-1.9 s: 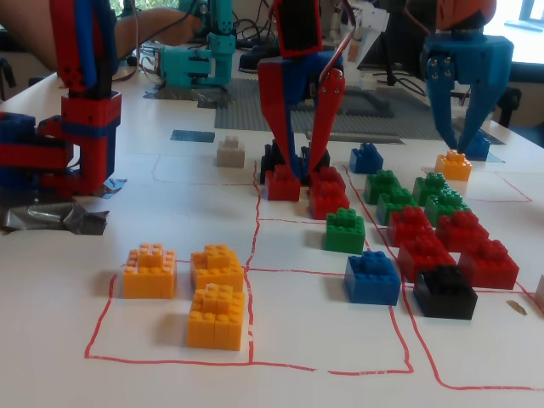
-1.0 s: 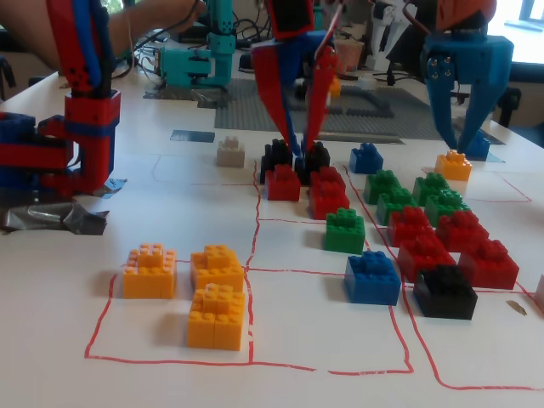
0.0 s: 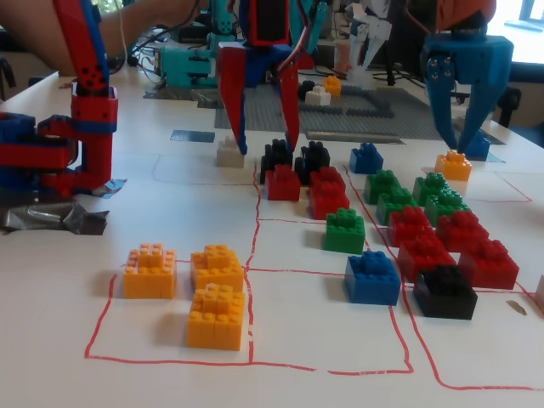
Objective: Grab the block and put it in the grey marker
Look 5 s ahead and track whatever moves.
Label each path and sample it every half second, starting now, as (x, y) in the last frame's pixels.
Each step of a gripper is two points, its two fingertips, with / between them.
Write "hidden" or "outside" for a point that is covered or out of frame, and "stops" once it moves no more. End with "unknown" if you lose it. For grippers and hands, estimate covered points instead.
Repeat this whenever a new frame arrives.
red block: (282, 184) (282, 184) (282, 184) (282, 184) (282, 184) (280, 180) (277, 173) (276, 156) (277, 100) (236, 70) (212, 80)
left gripper: (244, 155)/(291, 152) (249, 167)/(300, 165) (255, 176)/(309, 176) (258, 181)/(312, 182) (257, 184)/(310, 185) (255, 183)/(305, 183) (255, 177)/(299, 177) (257, 161)/(295, 162) (255, 104)/(294, 105) (217, 77)/(248, 76) (196, 88)/(222, 85)

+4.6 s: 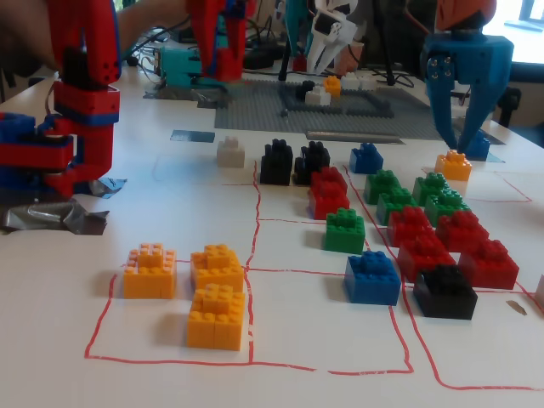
red block: (226, 65) (208, 84) (190, 102) (182, 116) (185, 120) (184, 127) stops
left gripper: (208, 73)/(237, 71) (193, 91)/(218, 89) (177, 109)/(198, 106) (170, 124)/(190, 119) (175, 127)/(194, 121) (176, 127)/(195, 122) (177, 117)/(201, 112) (184, 79)/(192, 75) (208, 62)/(216, 59) (252, 67)/(259, 66) (262, 104)/(271, 101)

